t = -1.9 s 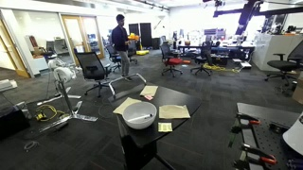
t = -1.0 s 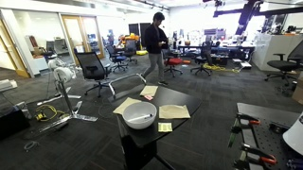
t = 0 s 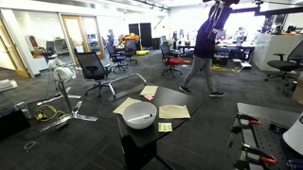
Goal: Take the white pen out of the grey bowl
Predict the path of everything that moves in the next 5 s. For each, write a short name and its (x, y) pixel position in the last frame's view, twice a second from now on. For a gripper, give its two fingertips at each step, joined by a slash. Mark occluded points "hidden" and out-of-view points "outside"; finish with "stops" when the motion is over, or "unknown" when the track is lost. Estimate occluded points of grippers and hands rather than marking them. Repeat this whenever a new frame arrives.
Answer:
gripper: (207, 33)/(210, 39) (188, 40)/(196, 47) (176, 48)/(188, 56) (176, 48)/(187, 56) (172, 50)/(183, 59) (161, 56)/(172, 64) (152, 68)/(163, 77) (146, 83)/(156, 93) (144, 89)/(153, 98) (144, 90)/(154, 100) (142, 94)/(150, 103)

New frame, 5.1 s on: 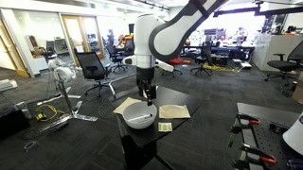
white pen with dark cap: (141, 118) (141, 118) (141, 118) (141, 118) (140, 117) (139, 116) (138, 115) (138, 110) (141, 96) (149, 82) (158, 82)
gripper: (141, 95)/(149, 104) (139, 101)/(146, 110) (136, 105)/(143, 115) (134, 108)/(140, 117) (133, 111)/(137, 120) (132, 117)/(134, 122) (131, 120)/(131, 121) (130, 115)/(130, 116) (131, 101)/(132, 102) (141, 83)/(141, 84) (152, 82)/(152, 83)

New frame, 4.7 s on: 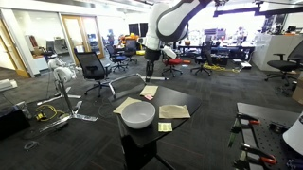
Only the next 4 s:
white pen with dark cap: (155, 78) (161, 84) (163, 90) (165, 90) (167, 92) (169, 95) (169, 98) stops
gripper: (147, 81)/(147, 82) (155, 85)/(155, 86) (156, 89)/(156, 90) (160, 89)/(159, 90) (163, 91)/(162, 91) (164, 94)/(163, 96) (164, 89)/(158, 93) (163, 79)/(157, 84) (168, 69)/(161, 75)

